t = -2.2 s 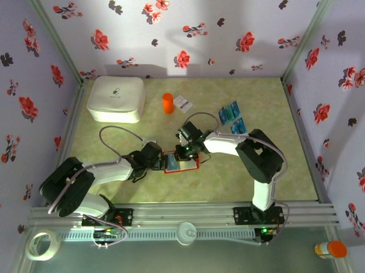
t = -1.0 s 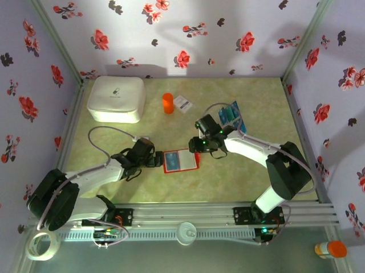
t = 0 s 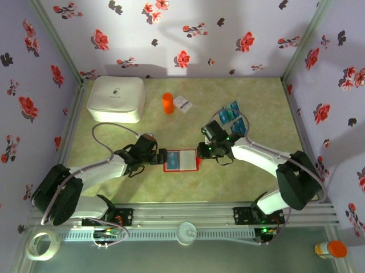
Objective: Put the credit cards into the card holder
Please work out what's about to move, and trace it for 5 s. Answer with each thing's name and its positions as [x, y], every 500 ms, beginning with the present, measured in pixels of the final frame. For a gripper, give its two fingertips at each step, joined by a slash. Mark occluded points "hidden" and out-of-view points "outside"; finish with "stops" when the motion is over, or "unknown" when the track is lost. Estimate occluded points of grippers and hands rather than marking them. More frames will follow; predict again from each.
robot's left gripper: [144, 155]/[163, 154] [152, 154]/[171, 155] [158, 157]/[177, 159] [159, 157]/[178, 160] [161, 156]/[180, 158] [163, 158]/[182, 161] [163, 158]/[178, 160] [163, 158]/[182, 161] stops
robot's right gripper: [200, 153]/[204, 153] [190, 148]/[192, 148] [191, 152]/[192, 152] [189, 154]/[189, 154] [187, 154]/[187, 154] [186, 154]/[186, 154] [185, 150]/[188, 151] [189, 151]/[190, 151] [186, 154]/[186, 154] stops

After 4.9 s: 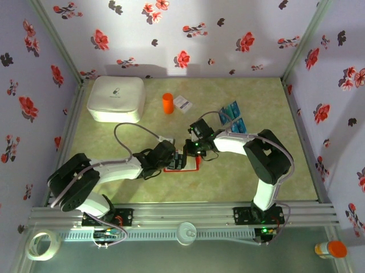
robot's left gripper: [165, 156]/[183, 159] [165, 158]/[182, 161] [167, 158]/[182, 160] [166, 158]/[182, 160] [164, 156]/[183, 158] [149, 153]/[168, 154] [143, 155]/[162, 155] [143, 157]/[162, 156] [145, 158]/[164, 158] [148, 157]/[167, 157] [149, 158]/[168, 159]
robot's right gripper: [184, 154]/[185, 154] [184, 154]/[184, 154] [183, 148]/[189, 149] [184, 153]/[191, 155] [180, 153]/[186, 155] [171, 150]/[178, 153] [166, 153]/[174, 156] [168, 152]/[174, 153] [176, 154]/[176, 154] stops

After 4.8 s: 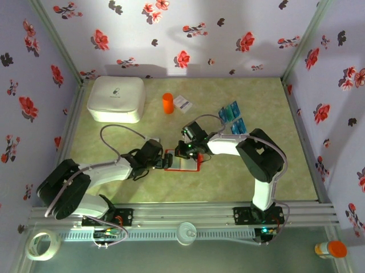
blue credit card: [236, 132] [236, 132] [236, 132] [236, 132] [236, 132] [235, 131] [229, 123] [198, 140] [186, 148] [180, 152] [179, 153]
robot's right gripper: [176, 155]/[176, 155] [176, 155]/[176, 155] [189, 133]/[193, 134] [231, 125]/[237, 124] [238, 129]/[243, 128] [236, 130]/[238, 130] [232, 124]/[233, 124] [200, 138]/[201, 138] [184, 151]/[184, 151] stops

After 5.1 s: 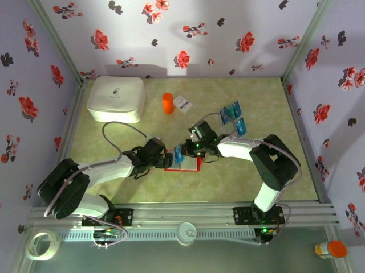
blue credit card: [179, 153] [179, 153] [184, 155] stops
robot's right gripper: [182, 153]/[182, 153] [182, 152]/[182, 153] [184, 146]/[184, 147] [191, 155]/[191, 155] [189, 152]/[189, 152] stops

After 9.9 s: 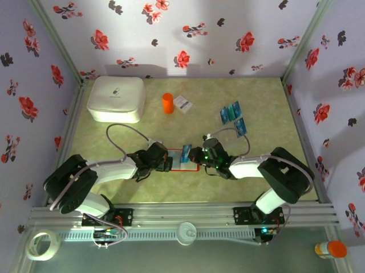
blue credit card: [186, 154] [184, 152] [184, 154] [185, 156] [184, 158] [183, 159] [181, 159] [179, 160] stops
robot's right gripper: [189, 153]/[189, 153] [186, 152]/[187, 152] [188, 155]/[188, 155] [188, 156]/[188, 156] [187, 158]/[187, 158] [188, 160]/[188, 160] [187, 161]/[187, 161] [181, 158]/[184, 160] [185, 154]/[185, 154] [179, 159]/[179, 159] [178, 158]/[179, 158]

